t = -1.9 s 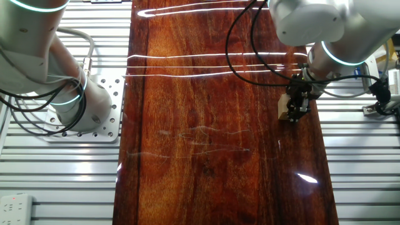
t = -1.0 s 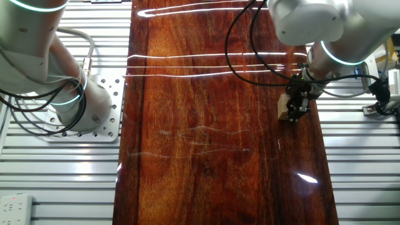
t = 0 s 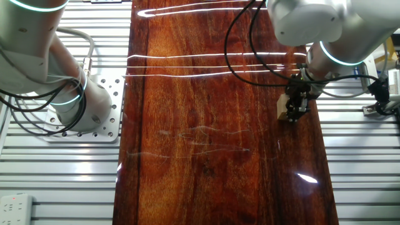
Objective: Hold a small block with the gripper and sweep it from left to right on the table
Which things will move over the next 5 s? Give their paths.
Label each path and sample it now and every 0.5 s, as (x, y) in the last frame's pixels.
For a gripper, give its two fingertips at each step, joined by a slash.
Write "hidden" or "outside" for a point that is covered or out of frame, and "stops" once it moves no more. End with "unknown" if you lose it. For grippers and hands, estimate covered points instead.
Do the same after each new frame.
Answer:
small wooden block: (288, 107) (287, 107) (285, 107) (283, 108) (281, 108) (278, 108) (276, 108) (273, 108) (270, 107) (265, 107) (260, 107)
gripper: (285, 103)/(287, 118) (284, 103)/(285, 119) (282, 103)/(284, 119) (280, 103)/(281, 119) (277, 103)/(278, 119) (274, 103)/(276, 119) (271, 103)/(273, 119) (269, 103)/(271, 119) (266, 103)/(268, 118) (261, 102)/(262, 118) (257, 102)/(258, 118)

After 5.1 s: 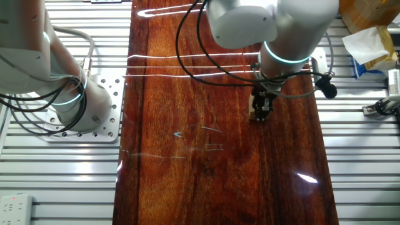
small wooden block: (259, 107) (256, 106) (250, 106) (248, 105) (245, 104) (242, 104) (239, 103) (237, 103) (232, 102) (228, 101) (226, 101)
gripper: (256, 102)/(257, 118) (253, 102)/(254, 117) (247, 101)/(248, 116) (244, 99)/(245, 115) (244, 100)/(245, 115) (240, 99)/(241, 114) (236, 98)/(237, 114) (234, 98)/(234, 113) (229, 97)/(229, 112) (226, 96)/(226, 112) (223, 96)/(223, 111)

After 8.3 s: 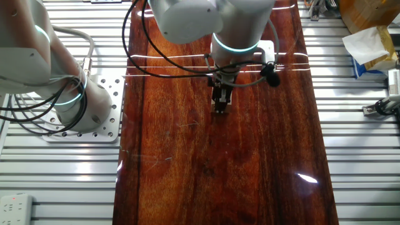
small wooden block: (221, 100) (223, 100) (225, 99) (228, 99) (230, 99) (232, 98) (234, 98) (236, 97) (238, 97) (240, 97) (242, 96)
gripper: (218, 96)/(218, 111) (218, 96)/(217, 112) (218, 97)/(218, 112) (219, 99)/(219, 115) (223, 99)/(223, 116) (234, 100)/(234, 117) (250, 102)/(251, 120) (272, 108)/(274, 126) (292, 115)/(295, 133) (307, 122)/(310, 140) (315, 126)/(319, 145)

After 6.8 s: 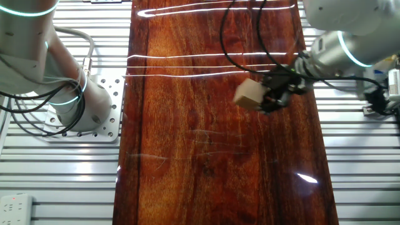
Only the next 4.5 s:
small wooden block: (250, 95) (243, 89) (242, 90) (242, 90) (242, 91) (246, 96) (250, 100) stops
gripper: (258, 93)/(257, 110) (251, 87)/(249, 104) (250, 87)/(248, 104) (250, 87)/(250, 105) (250, 87)/(250, 105) (250, 87)/(250, 105) (250, 83)/(251, 108) (247, 86)/(248, 107) stops

